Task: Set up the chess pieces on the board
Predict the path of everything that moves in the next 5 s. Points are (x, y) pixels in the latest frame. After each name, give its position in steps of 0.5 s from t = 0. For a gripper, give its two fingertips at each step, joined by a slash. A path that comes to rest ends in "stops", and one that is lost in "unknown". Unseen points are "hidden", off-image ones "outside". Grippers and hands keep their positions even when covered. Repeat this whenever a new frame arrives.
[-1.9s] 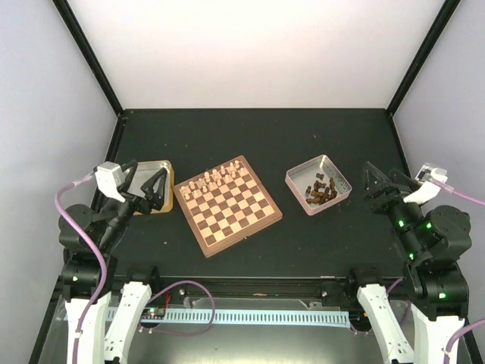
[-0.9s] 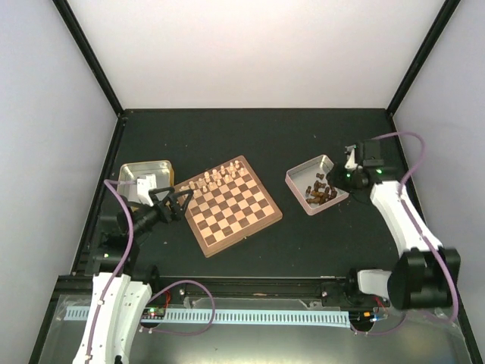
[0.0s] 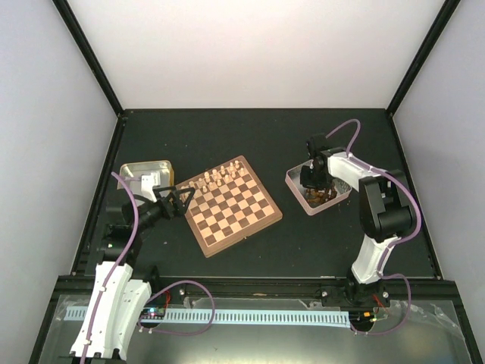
dark chess rook: (308, 190) (308, 187) (277, 200) (268, 208) stops
tall dark chess piece: (332, 184) hidden hidden hidden hidden hidden hidden hidden hidden hidden (306, 177)
robot's right gripper: (306, 185)/(311, 186) (308, 180)/(311, 181) (275, 192)/(278, 192) (266, 204)/(269, 203) (261, 204)/(270, 203) (311, 177)/(321, 179) (329, 187)/(338, 189) (330, 190)/(332, 190) (328, 193)/(336, 194) (329, 192)/(332, 193) (309, 173)/(311, 173)

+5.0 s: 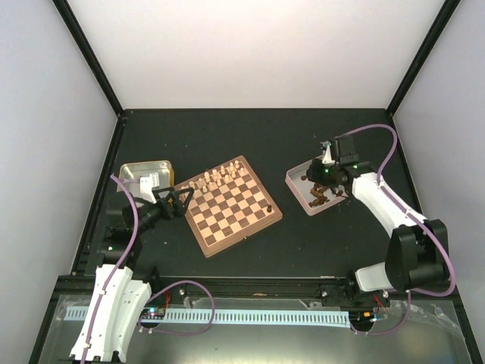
tall dark chess piece: (306, 177) (259, 203) hidden hidden hidden hidden hidden hidden (244, 219) stops
robot's left gripper: (173, 189)/(193, 189) (174, 193)/(193, 192) (171, 196)/(191, 192) (171, 195)/(191, 191) (170, 194)/(191, 191) (170, 192)/(190, 188) (170, 193)/(190, 188) (170, 193)/(191, 188) (170, 187)/(190, 184) stops
robot's right gripper: (307, 173)/(309, 174) (251, 200)/(253, 200) (244, 217)/(246, 216) (239, 217)/(249, 213) (239, 218)/(248, 215) (238, 216)/(248, 213) (237, 216)/(247, 213) (238, 219)/(248, 215) (264, 185)/(276, 185) (316, 186)/(326, 188) (320, 193)/(327, 195)

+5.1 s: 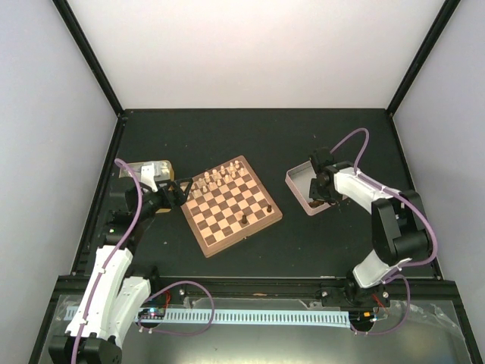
dark chess bishop: hidden hidden (302, 190) (263, 199) (250, 212) hidden hidden (252, 215) stops
robot's right gripper: (321, 196)/(326, 197) (321, 191)/(323, 192) (309, 182)/(311, 182) (261, 193)/(263, 193) (252, 210)/(253, 209) (251, 214)/(253, 213) (248, 212)/(253, 211) (251, 198)/(258, 197) (314, 180)/(323, 181) (312, 185)/(319, 186) (314, 184)/(315, 184)

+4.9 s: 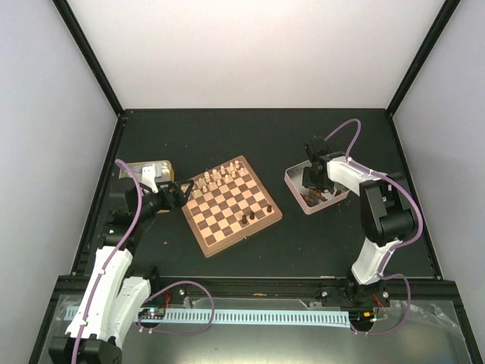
robot's right gripper: (313, 184)/(316, 185) (313, 173)/(315, 173) (281, 175)/(282, 175) (260, 198)/(261, 198) (261, 199)/(264, 198) (268, 180)/(276, 178) (315, 172)/(321, 174) (314, 179)/(318, 180) (314, 178)/(316, 179) (306, 169)/(307, 169) (265, 184)/(267, 184)

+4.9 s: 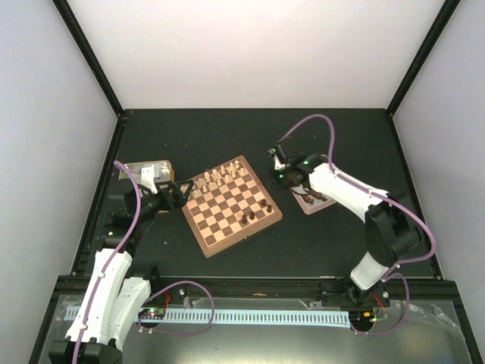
robot's right gripper: (270, 182)/(272, 181) (251, 201)/(252, 200) (253, 205)/(255, 204) (253, 205)/(255, 204) (250, 204)/(257, 202) (275, 172)/(282, 172) (314, 171)/(321, 172) (319, 171)/(327, 171) (318, 174)/(324, 174) stops

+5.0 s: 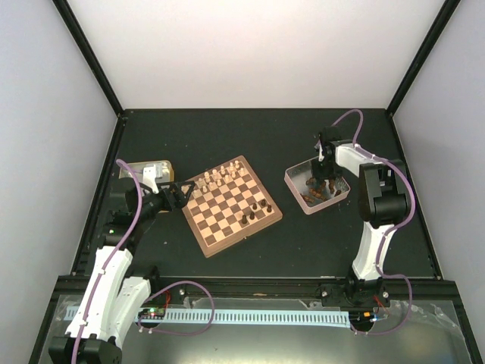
dark chess pawn: hidden hidden (230, 190) (226, 193) (226, 196) (224, 200) hidden hidden hidden hidden hidden
robot's left gripper: (174, 184)/(194, 183) (182, 182)/(199, 182) (210, 184)/(215, 183) (223, 193)/(225, 191) (227, 195)/(228, 195) (225, 194)/(226, 194) (224, 206)/(226, 207) (237, 202)/(240, 203) (245, 205)/(248, 206) (245, 209)/(247, 210) (246, 208)/(250, 210)
robot's right gripper: (319, 177)/(323, 177) (308, 165)/(311, 165) (238, 189)/(239, 187) (228, 198)/(228, 196) (228, 200)/(228, 197) (230, 206)/(234, 193) (267, 191)/(284, 188) (280, 194)/(298, 197) stops

